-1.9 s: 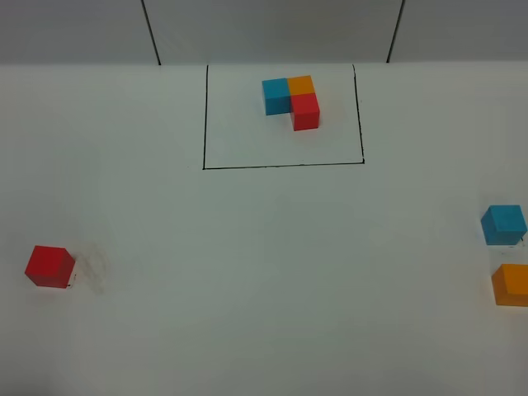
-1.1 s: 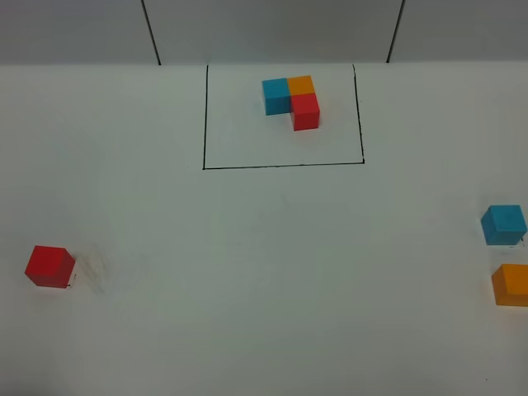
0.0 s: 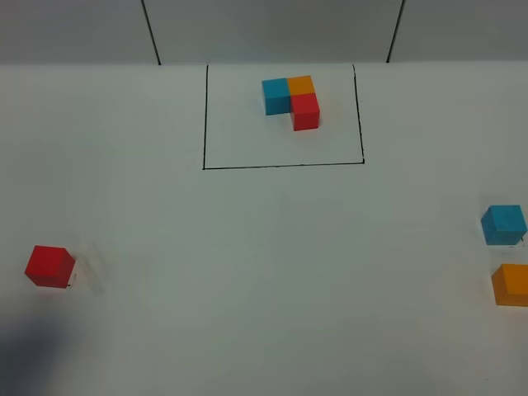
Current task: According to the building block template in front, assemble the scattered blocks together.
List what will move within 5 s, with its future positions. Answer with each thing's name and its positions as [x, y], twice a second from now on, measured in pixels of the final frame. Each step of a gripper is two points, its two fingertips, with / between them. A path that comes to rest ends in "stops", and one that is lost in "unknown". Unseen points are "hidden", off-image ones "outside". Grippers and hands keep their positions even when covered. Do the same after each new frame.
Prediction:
red cube: [50, 266] [50, 266] [50, 266] [50, 266] [50, 266] [48, 270] [50, 260] [62, 209] [102, 206] [134, 229] [160, 233]
black robot gripper: outside outside [48, 262]/[2, 261] [68, 258]/[18, 257] [75, 267]/[26, 266] [69, 270]/[28, 268] [68, 260]/[33, 258] [82, 210]/[43, 206] [115, 221]/[91, 192] [142, 249]/[139, 207] [170, 254]/[171, 210]

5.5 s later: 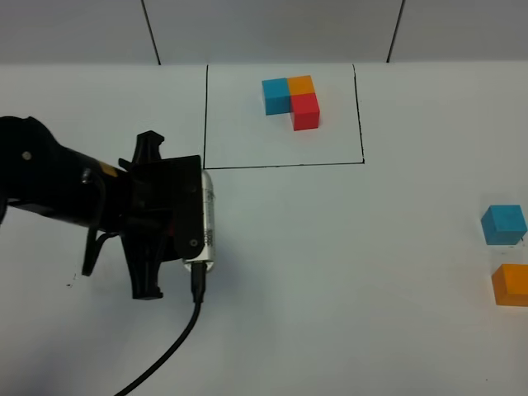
red cube: [184, 222] [258, 216] [270, 238] [282, 241] [290, 244] [290, 247] [286, 244] stops
black robot gripper: [191, 242]/[187, 202] [271, 239]/[269, 198] [286, 256]/[282, 219] [298, 258]/[294, 223] [305, 261]/[302, 226] [305, 264]/[301, 229] [300, 261]/[297, 227] [302, 260]/[298, 226] stops

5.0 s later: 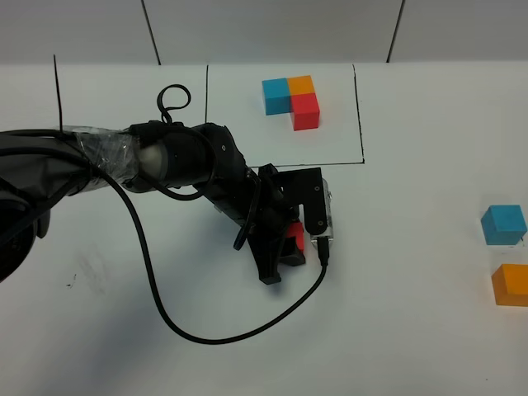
black robot gripper: [304, 260]/[299, 224] [306, 259]/[300, 224] [308, 260]/[302, 223] [311, 265]/[304, 219] [315, 271]/[307, 215] [316, 267]/[308, 206] [315, 257]/[307, 195] [313, 241]/[306, 179] [305, 207]/[289, 153] [288, 195]/[238, 163] [217, 174]/[163, 151]

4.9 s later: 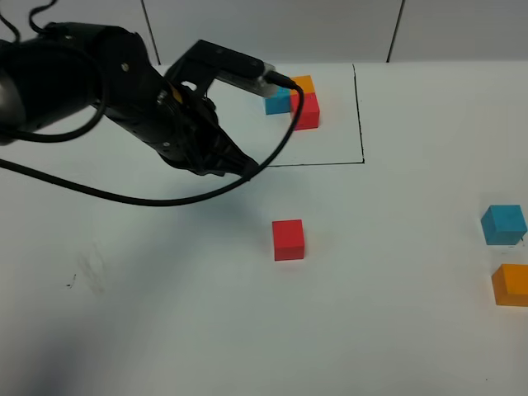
black robot gripper: [239, 170]/[186, 145] [106, 196]/[45, 181] outside outside outside outside outside outside outside outside outside

